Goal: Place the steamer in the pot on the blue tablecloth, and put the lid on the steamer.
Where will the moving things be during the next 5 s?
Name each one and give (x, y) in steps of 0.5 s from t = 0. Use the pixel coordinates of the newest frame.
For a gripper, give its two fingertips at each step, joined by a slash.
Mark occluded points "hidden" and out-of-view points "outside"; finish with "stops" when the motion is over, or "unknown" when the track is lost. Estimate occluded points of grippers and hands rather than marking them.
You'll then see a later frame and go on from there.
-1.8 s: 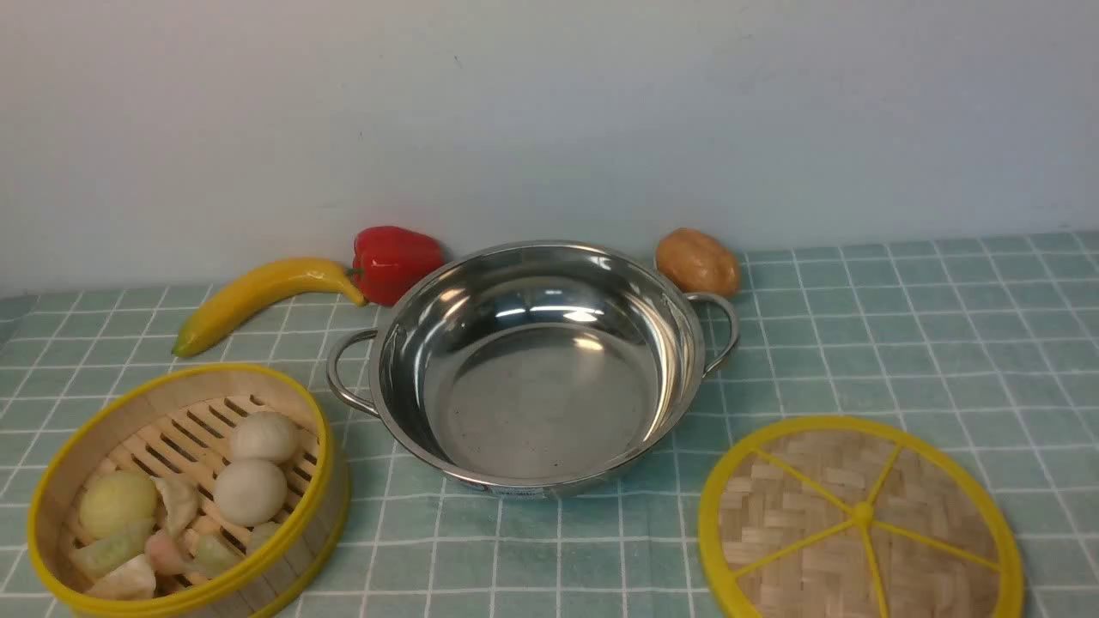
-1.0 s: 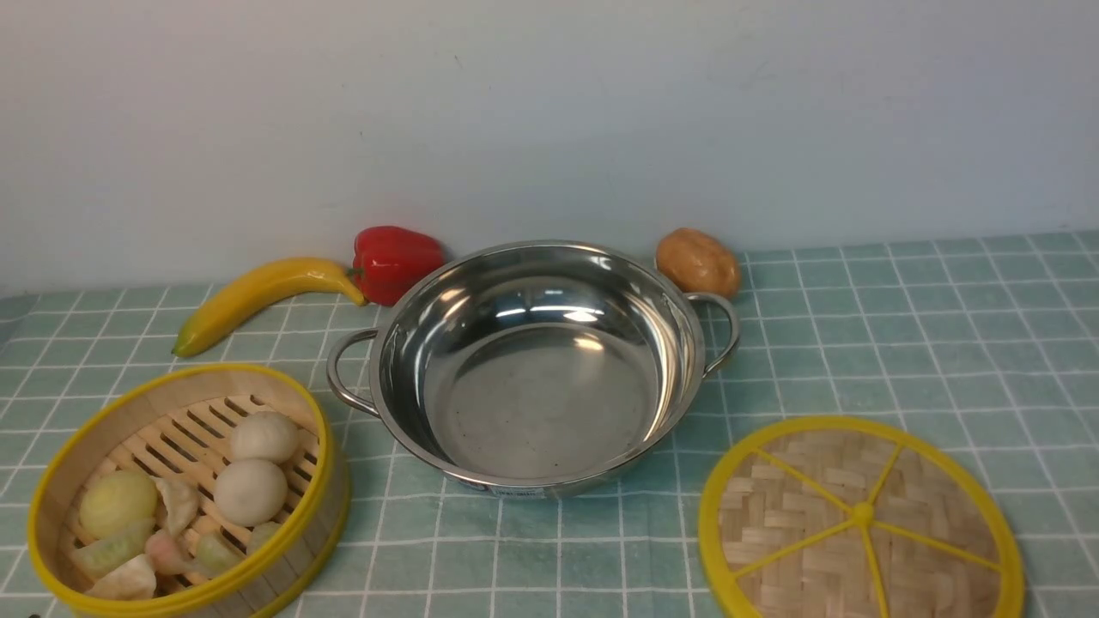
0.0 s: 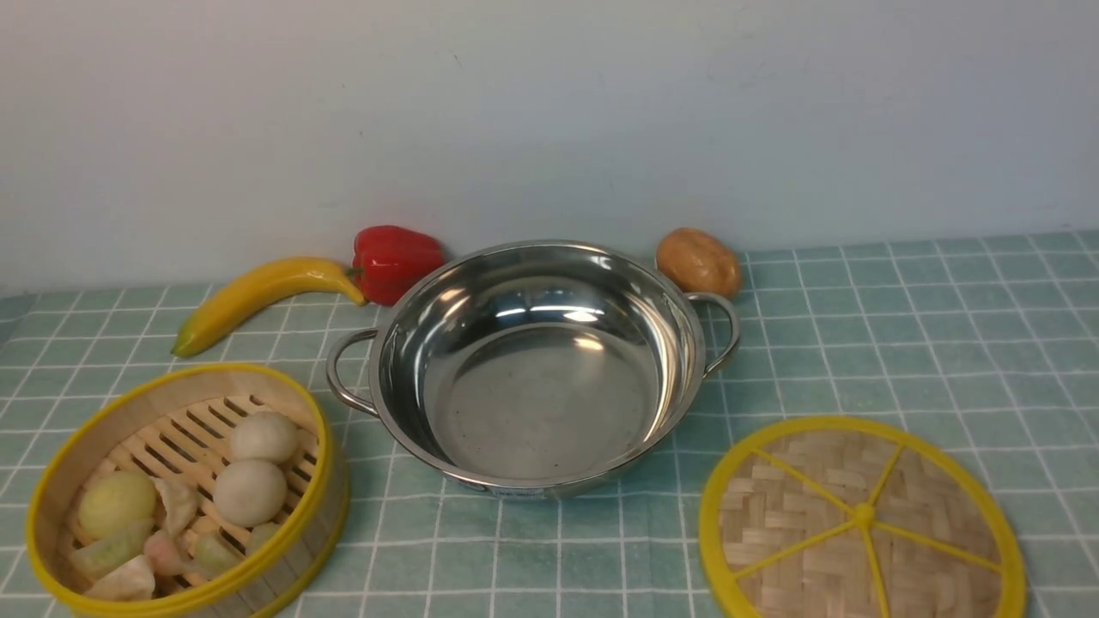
yellow-rimmed bamboo steamer with dumplings: (189, 493) (189, 493) (189, 493) (189, 493) (188, 492) (186, 491) (188, 462) (210, 326) (458, 311) (525, 348) (534, 360)
robot's left gripper: outside outside outside outside outside/(2, 445) (13, 501)/(52, 493) (41, 513)/(48, 511) outside (379, 261)/(385, 262) (414, 309)/(419, 310) (429, 330)/(434, 331)
robot's right gripper: outside outside outside (1052, 312)/(1095, 309) (1024, 307)/(1065, 305) (1014, 304)/(1054, 303) (1014, 308)/(1054, 306) (1015, 323)/(1055, 322) (1011, 328)/(1050, 328) (991, 325)/(1029, 327) (991, 325)/(1028, 327)

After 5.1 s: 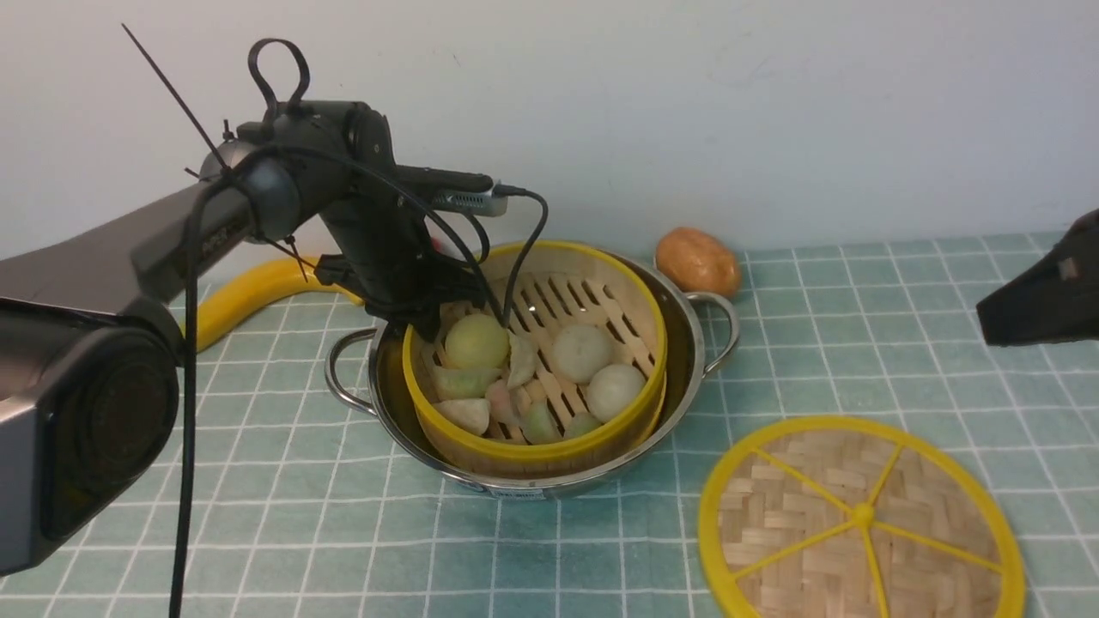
yellow-rimmed woven bamboo lid: (862, 525) (862, 525) (862, 525) (862, 525) (862, 525) (874, 520) (881, 480) (665, 374) (548, 320) (542, 327) (538, 333)
robot's left gripper: (429, 329)/(436, 331) (401, 195)/(452, 203) outside outside outside outside outside outside outside stops
robot's right gripper: (991, 325)/(1028, 327) (976, 316)/(1012, 320) (803, 352)/(834, 349) (852, 435)/(889, 426) (839, 495)/(874, 486) (843, 524)/(877, 514) (888, 393)/(912, 385) (616, 235)/(636, 232) (551, 288)/(570, 282) (544, 295)/(562, 289) (536, 304)/(554, 297)

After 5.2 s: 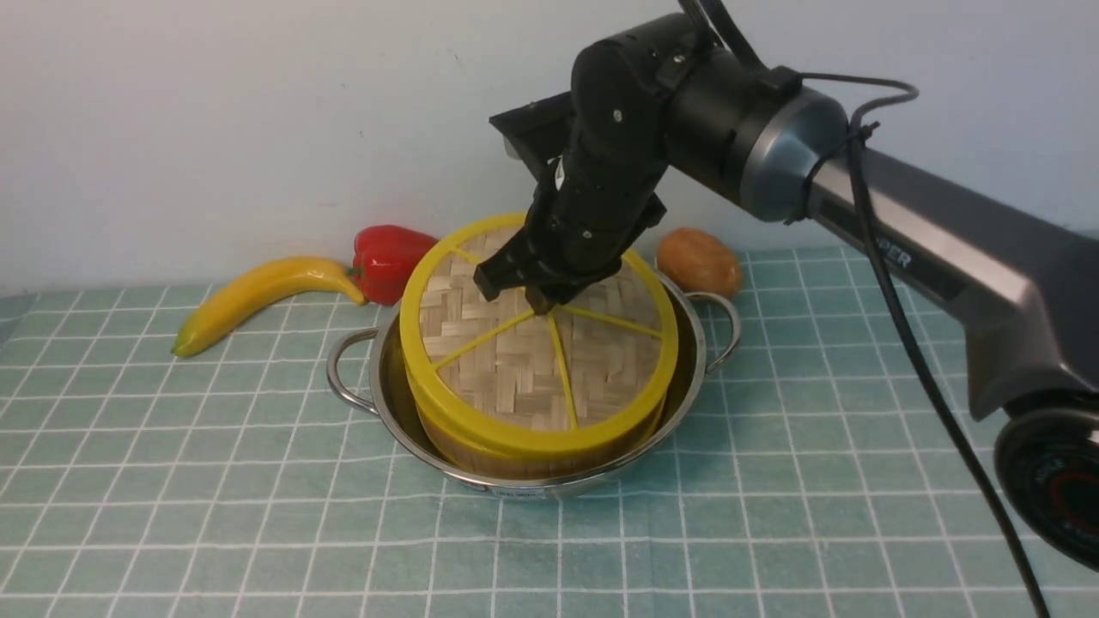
yellow-rimmed woven bamboo lid: (538, 333) (505, 282) (525, 248) (550, 221) (559, 321) (540, 315) (538, 333) (536, 343) stops
robot's right gripper: (537, 303)/(555, 296) (510, 254)/(529, 248) (513, 195)/(533, 190) (567, 192)/(589, 185) (557, 293)/(575, 285) (541, 286)/(558, 278) (528, 303)/(545, 294) (518, 304)/(534, 296) (517, 309)/(534, 300) (506, 295)/(552, 272) outside

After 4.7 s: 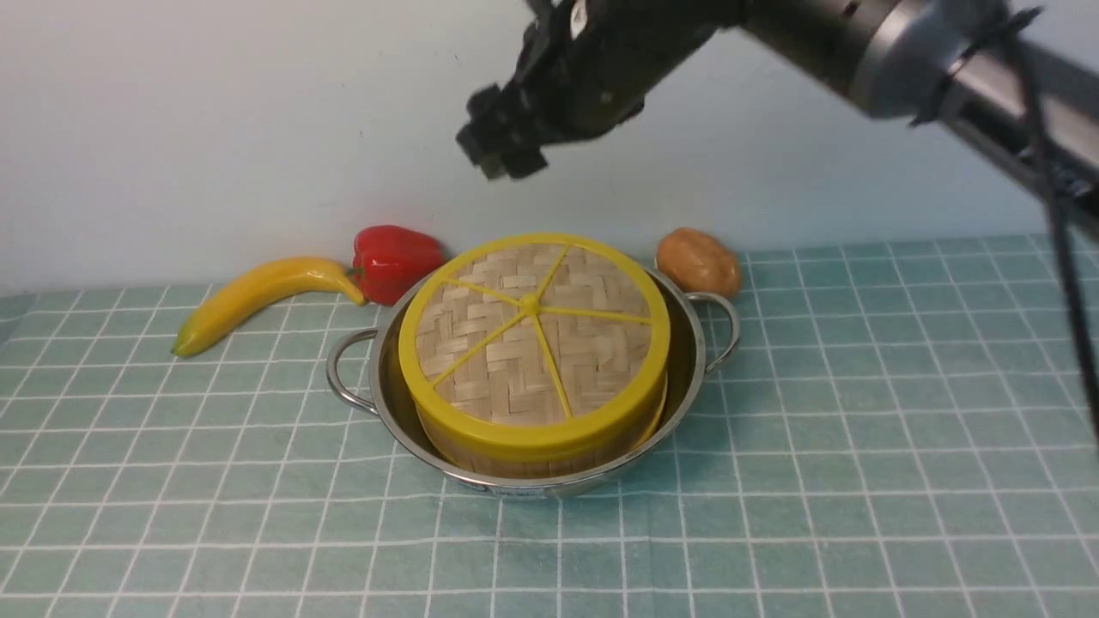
robot's left gripper: outside outside outside outside outside outside outside outside/(22, 560) (10, 565)/(72, 573) stops
robot's right gripper: (491, 172)/(556, 142) outside (949, 302)/(949, 301) (1058, 386)/(1060, 385) outside outside outside outside outside stops

